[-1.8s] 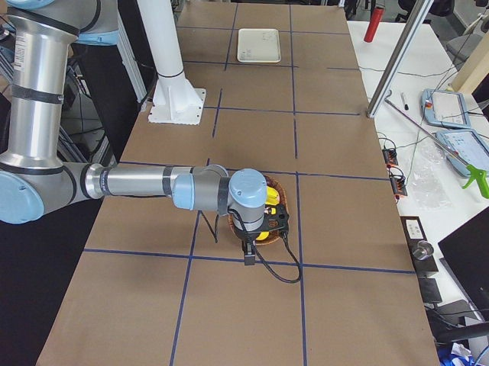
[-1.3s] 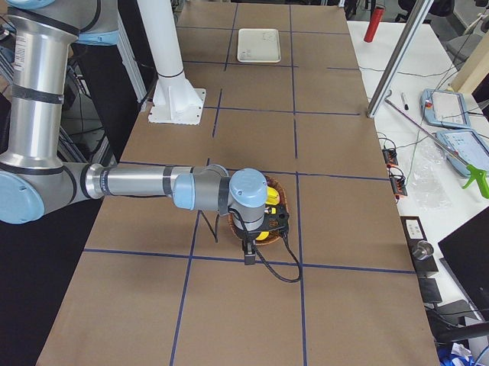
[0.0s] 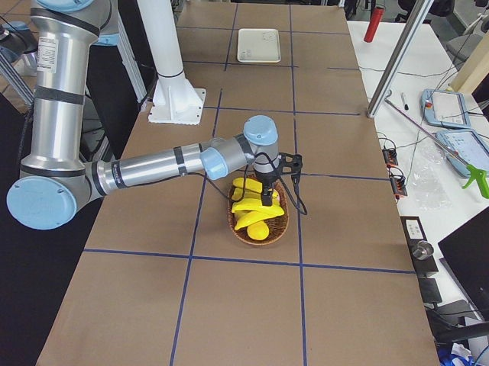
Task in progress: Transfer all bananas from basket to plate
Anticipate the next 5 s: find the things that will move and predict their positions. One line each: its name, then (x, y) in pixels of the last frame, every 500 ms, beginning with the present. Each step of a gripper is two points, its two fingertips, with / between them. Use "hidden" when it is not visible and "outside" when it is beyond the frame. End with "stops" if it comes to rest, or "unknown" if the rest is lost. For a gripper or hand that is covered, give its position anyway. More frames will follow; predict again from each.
yellow banana: (255, 186) (255, 186) (255, 186) (255, 186) (255, 186) (255, 185) (255, 184) (255, 182) (262, 162) (270, 141) (275, 127)
robot's right gripper: (272, 182)/(269, 204) (273, 176)/(272, 195) (269, 174)/(268, 190) (265, 179)/(265, 194) (263, 181)/(263, 194) (261, 183)/(261, 195) (262, 184)/(262, 192) (263, 176)/(263, 184) (268, 156)/(268, 164) (279, 138)/(279, 147) (280, 122)/(281, 130)

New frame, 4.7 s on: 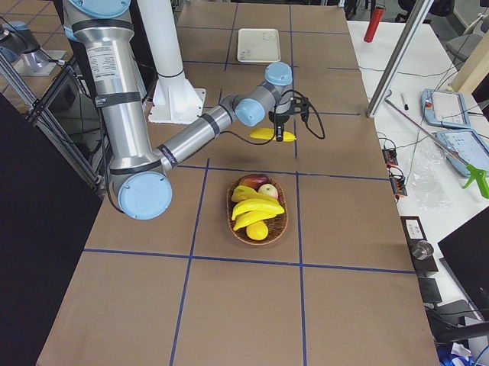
yellow banana: (272, 135) (276, 124) (280, 113) (280, 103) (277, 95) (274, 88) (269, 81) (267, 77) (265, 74) (263, 70) (262, 69)
robot's left gripper: outside (286, 1)/(282, 6) (287, 16)/(281, 19) (286, 31)/(279, 32) (281, 38)/(273, 36) (276, 44)/(269, 40) (260, 56)/(250, 49) (256, 62)/(246, 54) (253, 67)/(243, 59) (249, 70)/(239, 62) (248, 70)/(240, 64)
robot's right gripper: (279, 133)/(279, 141) (281, 116)/(281, 124) (285, 105)/(284, 113) (286, 96)/(285, 104) (281, 86)/(280, 94) (278, 82)/(277, 89) (273, 77)/(272, 84) (269, 72)/(269, 80) (268, 67)/(267, 75) stops

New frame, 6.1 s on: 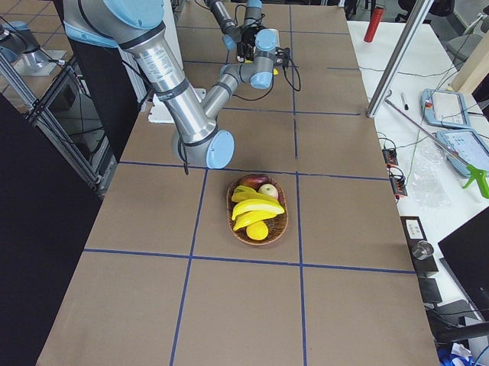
yellow banana: (261, 68) (261, 68) (265, 66) (276, 58) (285, 49) (288, 40) (275, 31) (268, 29) (266, 31) (265, 33) (263, 35)
robot's left gripper: (247, 70)/(242, 66) (247, 70)/(243, 66) (252, 70)/(248, 67) (265, 63)/(262, 62) (277, 53)/(276, 53) (278, 40)/(276, 42) (262, 30)/(260, 32) (257, 27)/(254, 30) (257, 31)/(253, 33) stops
robot's right gripper: (266, 65)/(265, 73) (268, 61)/(266, 77) (269, 60)/(267, 78) (277, 70)/(274, 87) (283, 80)/(280, 97) (284, 89)/(282, 104) (283, 95)/(282, 109) (282, 97)/(282, 112) stops

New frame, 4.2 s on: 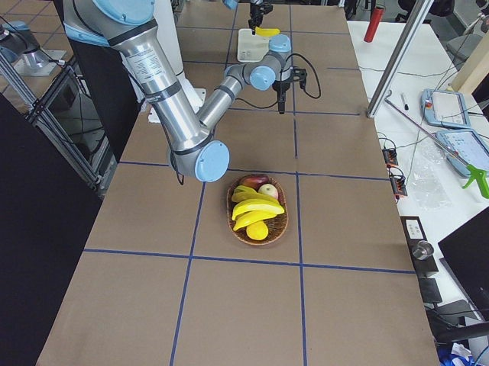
robot's left gripper: (256, 31)/(253, 34) (255, 32)/(252, 34) (255, 32)/(252, 35) (256, 32)/(252, 35) (263, 22)/(258, 27) (269, 20)/(267, 26) (273, 20)/(272, 27) (271, 29)/(270, 35) stops
robot's right gripper: (282, 98)/(282, 113) (281, 98)/(281, 113) (280, 98)/(280, 113) (281, 97)/(281, 112) (285, 98)/(285, 114) (286, 114)/(289, 129) (283, 139)/(290, 155) (275, 166)/(284, 184) (259, 187)/(268, 205) (250, 191)/(259, 209) (246, 196)/(254, 214)

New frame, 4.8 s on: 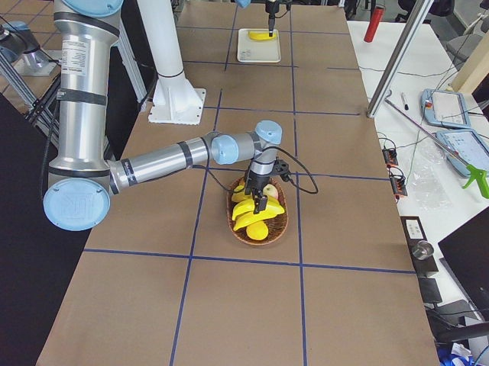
curved yellow banana: (257, 207) (257, 207) (258, 208) (258, 208) (258, 208) (264, 202) (271, 193) (279, 182) (291, 163) (292, 143) (289, 126)
robot's right gripper: (248, 195)/(256, 212) (245, 199)/(253, 215) (245, 201)/(251, 216) (246, 204)/(250, 214) (246, 205)/(250, 214) (246, 205)/(250, 212) (253, 198)/(256, 206) (264, 182)/(268, 190) (278, 160)/(281, 167) (278, 143)/(282, 150) (278, 117)/(279, 125)

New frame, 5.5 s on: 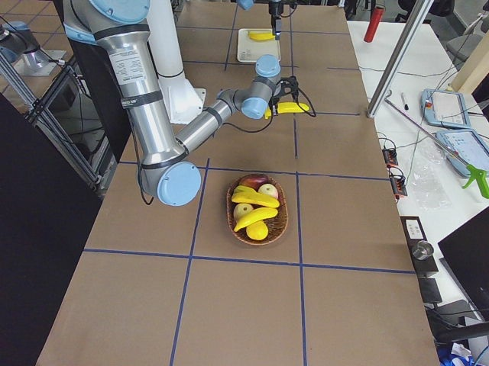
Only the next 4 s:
curved yellow banana: (287, 108) (277, 98) (267, 88) (258, 77) (257, 72) stops
robot's left gripper: (274, 36)/(277, 40) (272, 42)/(277, 42) (273, 46)/(279, 43) (269, 55)/(274, 52) (263, 64)/(267, 62) (261, 69)/(266, 67) (261, 71)/(265, 69) stops
robot's right gripper: (270, 101)/(272, 109) (258, 87)/(258, 94) (246, 79)/(247, 86) (243, 72)/(244, 80) (243, 68)/(244, 76) stops

